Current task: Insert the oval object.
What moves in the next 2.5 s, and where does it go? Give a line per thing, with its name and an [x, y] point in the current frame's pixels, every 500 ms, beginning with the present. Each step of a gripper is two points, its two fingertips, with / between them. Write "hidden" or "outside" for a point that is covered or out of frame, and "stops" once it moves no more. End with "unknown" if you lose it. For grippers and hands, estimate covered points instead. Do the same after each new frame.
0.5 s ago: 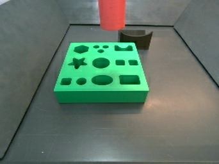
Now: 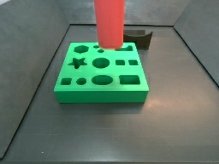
red oval peg: [110, 22] [100, 35] [98, 49] [102, 53] [103, 59] [102, 64]
robot gripper: outside [82, 26]/[115, 26] [80, 42]/[113, 42] [86, 46]/[116, 46] [88, 53]/[117, 54] [87, 59]/[116, 61]

